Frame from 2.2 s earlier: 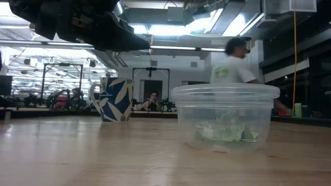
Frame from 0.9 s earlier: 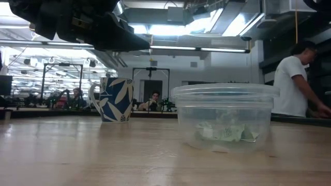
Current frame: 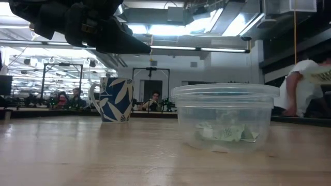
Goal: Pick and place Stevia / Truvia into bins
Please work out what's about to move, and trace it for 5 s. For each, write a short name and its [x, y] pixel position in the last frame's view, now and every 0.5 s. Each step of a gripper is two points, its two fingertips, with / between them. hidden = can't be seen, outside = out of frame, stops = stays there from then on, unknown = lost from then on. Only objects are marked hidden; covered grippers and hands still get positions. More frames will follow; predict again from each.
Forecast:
flat pale green sweetener packet: [319, 75] [278, 64] [247, 67] [243, 77] [239, 87] [235, 97] [231, 105] [228, 111] [227, 115] stops
robot's left gripper: [150, 51]/[150, 51] [150, 51]/[150, 51] [150, 56]/[150, 56] [151, 58]/[151, 58] [153, 60]/[153, 60] [150, 65]/[150, 65] [147, 72]/[147, 72] stops
robot's right gripper: outside [285, 70]/[285, 70] [254, 73]/[254, 73] [237, 82]/[237, 82] [230, 87]/[230, 87] [231, 103]/[231, 103] [231, 112]/[231, 112] [229, 115]/[229, 115] [227, 113]/[229, 114] [220, 101]/[223, 102] [219, 79]/[219, 79]

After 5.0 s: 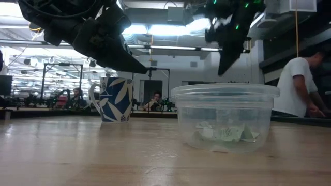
robot's left gripper: [147, 72]/[146, 72] [143, 74]/[143, 74] [98, 79]/[98, 79] [24, 72]/[23, 72] outside outside outside outside outside outside outside
robot's right gripper: [219, 79]/[219, 79] [209, 56]/[209, 57] [208, 64]/[208, 64] [203, 56]/[203, 56] [199, 48]/[199, 48] [198, 46]/[198, 46] [197, 43]/[197, 43] [196, 40]/[196, 41] [195, 39]/[195, 39] stops

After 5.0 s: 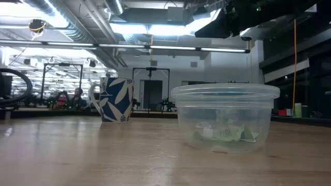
crumpled pale green sweetener packet: hidden hidden [50, 73] [132, 52] [181, 44] [208, 53] [214, 62] [220, 72] [226, 91] [231, 118] [232, 123]
robot's left gripper: outside outside [46, 77]/[45, 77] [132, 49]/[132, 49] [182, 46]/[182, 46] [204, 61]/[204, 61] [209, 67]/[209, 67] [208, 85]/[208, 85] [224, 76]/[222, 77] [226, 45]/[224, 43] [140, 25]/[138, 24]
robot's right gripper: [195, 37]/[195, 37] [195, 37]/[195, 37] [193, 34]/[193, 34] [194, 34]/[194, 34] [196, 41]/[196, 42] [199, 48]/[199, 48] [200, 50]/[200, 50] [203, 56]/[203, 56] [204, 58]/[204, 58] [205, 59]/[205, 60] [207, 59]/[206, 60]

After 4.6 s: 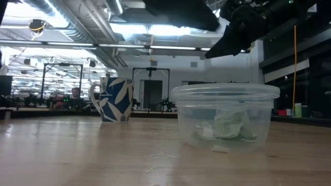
robot's left gripper: [218, 30]/[216, 27] [132, 27]/[131, 27] [109, 82]/[109, 82] [122, 84]/[122, 84] [126, 62]/[126, 62] [113, 72]/[113, 72] [107, 81]/[107, 81] stops
robot's right gripper: [205, 59]/[205, 60] [207, 60]/[207, 61] [222, 78]/[222, 78] [223, 70]/[221, 73] [215, 91]/[212, 93] [206, 114]/[204, 115] [201, 125]/[199, 126] [200, 125]/[199, 126] [202, 130]/[201, 131] [206, 136]/[204, 136] [204, 136]/[204, 136]

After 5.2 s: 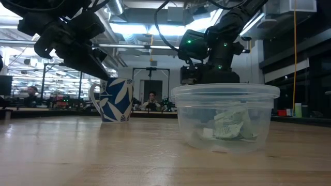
flat pale green sweetener packet: hidden hidden [209, 59] [211, 56] [223, 46] [224, 26] [226, 29] [221, 57] [215, 78] [211, 99] [210, 101]
robot's left gripper: [108, 79]/[108, 79] [115, 71]/[115, 71] [117, 69]/[117, 69] [118, 69]/[117, 69] [119, 67]/[119, 67] [121, 64]/[121, 64] [124, 61]/[124, 61] [128, 54]/[128, 54] [126, 48]/[126, 48] stops
robot's right gripper: [203, 132]/[203, 132] [199, 97]/[199, 97] [210, 67]/[210, 67] [209, 65]/[209, 65] [219, 53]/[219, 53] [223, 38]/[223, 38] [218, 47]/[218, 47] [217, 65]/[217, 65] [207, 84]/[207, 84] [207, 102]/[207, 102] [207, 103]/[206, 103]

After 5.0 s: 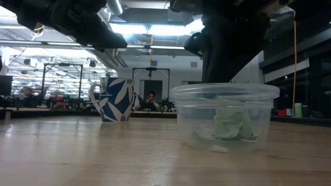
flat pale green sweetener packet: [210, 101] [204, 114] [201, 122] stops
robot's left gripper: [126, 45]/[126, 45] [126, 45]/[126, 45] [124, 51]/[124, 51] [122, 48]/[122, 48] [112, 47]/[112, 47] [98, 50]/[98, 50] [91, 53]/[91, 53] [92, 54]/[92, 54] stops
robot's right gripper: [207, 103]/[206, 103] [204, 103]/[198, 103] [211, 49]/[210, 50] [213, 43]/[213, 44] [217, 62]/[217, 62] [210, 61]/[210, 61] [214, 47]/[214, 47] [240, 50]/[240, 50] [255, 47]/[255, 47] [256, 50]/[256, 50] [257, 51]/[257, 51]

